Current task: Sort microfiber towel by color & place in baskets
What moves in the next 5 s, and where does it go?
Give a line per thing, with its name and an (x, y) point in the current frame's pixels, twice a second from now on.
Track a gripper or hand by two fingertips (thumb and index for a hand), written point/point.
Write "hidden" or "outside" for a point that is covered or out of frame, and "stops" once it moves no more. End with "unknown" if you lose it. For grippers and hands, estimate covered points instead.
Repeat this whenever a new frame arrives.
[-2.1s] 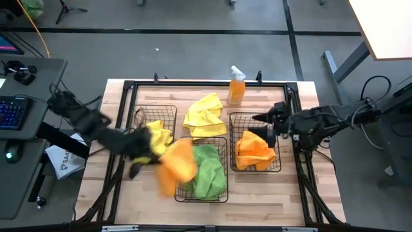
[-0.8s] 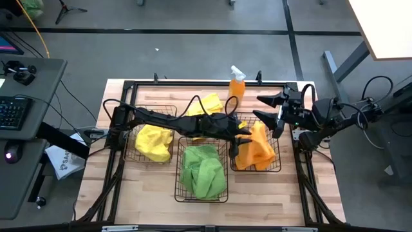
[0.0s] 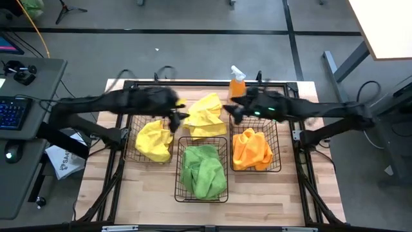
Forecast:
yellow microfiber towel: (205, 118) (205, 118) (205, 118) (203, 118) (198, 117) (191, 117) (186, 116) (185, 110) (182, 106) (143, 112) (147, 129)
robot's left gripper: (185, 107)/(189, 115) (158, 86)/(163, 95) (156, 80)/(161, 90) (155, 70)/(160, 80) (153, 67)/(159, 76) (170, 78)/(174, 87) (174, 100)/(174, 108) (189, 94)/(190, 104) (182, 92)/(182, 92) (141, 102)/(141, 102) (156, 129)/(156, 129)
robot's right gripper: (224, 105)/(231, 98) (205, 111)/(213, 108) (204, 117)/(212, 113) (205, 115)/(207, 113) (191, 95)/(191, 95) (180, 86)/(180, 86) (184, 89)/(184, 89) (184, 92)/(184, 92) (190, 87)/(191, 82) (215, 74)/(222, 60) (220, 74)/(227, 62)

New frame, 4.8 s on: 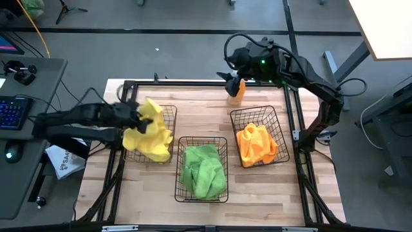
yellow microfiber towel: (145, 126) (150, 133) (149, 139) (149, 138) (150, 138) (150, 139) (150, 139) (150, 139) (152, 138) (156, 134) (157, 132)
robot's left gripper: (152, 120)/(152, 120) (158, 131)/(158, 131) (156, 140)/(157, 140) (156, 129)/(160, 132) (165, 113)/(168, 119) (174, 119)/(174, 119) (178, 112)/(178, 112) (172, 112)/(172, 112) (178, 117)/(178, 117) (178, 104)/(178, 104) (176, 100)/(176, 100)
robot's right gripper: (217, 73)/(225, 61) (221, 76)/(228, 64) (223, 79)/(230, 66) (226, 78)/(233, 66) (228, 77)/(235, 65) stops

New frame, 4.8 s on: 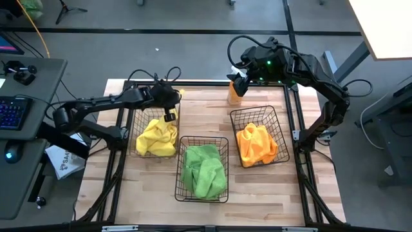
robot's left gripper: (177, 102)/(177, 102) (177, 99)/(177, 99) (187, 110)/(187, 110) (172, 117)/(172, 117) (158, 121)/(158, 121) stops
robot's right gripper: (227, 76)/(236, 66) (234, 89)/(240, 79) (260, 114)/(260, 114) (259, 123)/(259, 123) (257, 120)/(257, 120) (268, 127)/(268, 127) (271, 136)/(271, 136) (264, 139)/(264, 139) (259, 139)/(259, 139) stops

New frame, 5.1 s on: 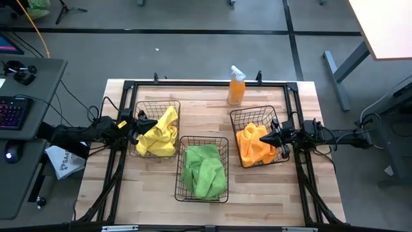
human hand: outside outside outside (2, 165)/(17, 151) (0, 154)/(10, 143) (0, 150)/(8, 140) stops

